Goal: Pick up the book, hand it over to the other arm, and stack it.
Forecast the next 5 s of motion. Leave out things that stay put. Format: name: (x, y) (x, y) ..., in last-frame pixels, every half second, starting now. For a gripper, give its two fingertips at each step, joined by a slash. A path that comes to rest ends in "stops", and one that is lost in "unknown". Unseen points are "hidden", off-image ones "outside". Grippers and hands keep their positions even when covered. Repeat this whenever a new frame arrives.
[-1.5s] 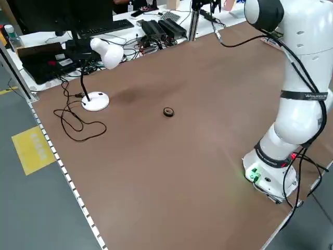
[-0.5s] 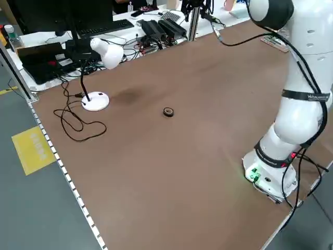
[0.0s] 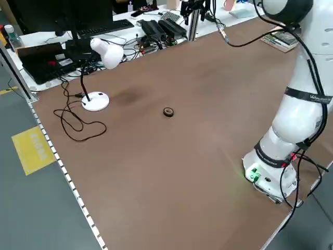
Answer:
dark-covered book: (285, 31) (284, 32) (283, 32) (282, 32) (282, 32) (282, 32) (281, 32) (281, 33) (281, 33) (280, 35) (279, 36)
left gripper: (187, 24)/(203, 21) (189, 25)/(206, 23) (191, 26)/(208, 25) (193, 26)/(211, 27) (195, 24)/(213, 24) (197, 22)/(214, 21) stops
right gripper: (290, 29)/(291, 33) (289, 30)/(290, 33) (288, 30)/(289, 34) (287, 31)/(288, 34) (287, 31)/(288, 35) (286, 32)/(287, 35) (286, 32)/(287, 35) (286, 32)/(287, 35) (285, 32)/(287, 35) (284, 29)/(289, 35) (284, 26)/(290, 35)

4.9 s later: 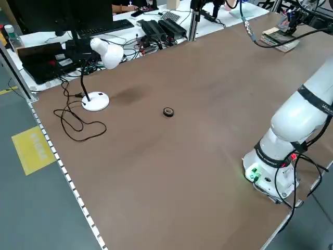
left gripper: (198, 21)/(215, 20) (197, 19)/(214, 18) (196, 17)/(213, 15) (196, 15)/(213, 13) (196, 14)/(213, 13) (196, 14)/(213, 12) (195, 13)/(212, 11) (195, 12)/(212, 10) (195, 10)/(212, 9) (194, 8)/(211, 6) (193, 6)/(211, 4)
right gripper: (284, 26)/(290, 35) (283, 24)/(290, 35) (283, 22)/(291, 35) (283, 20)/(291, 34) (282, 21)/(289, 32) (281, 23)/(286, 29) (278, 20)/(283, 23) (277, 17)/(282, 18) (278, 12)/(283, 13) outside outside

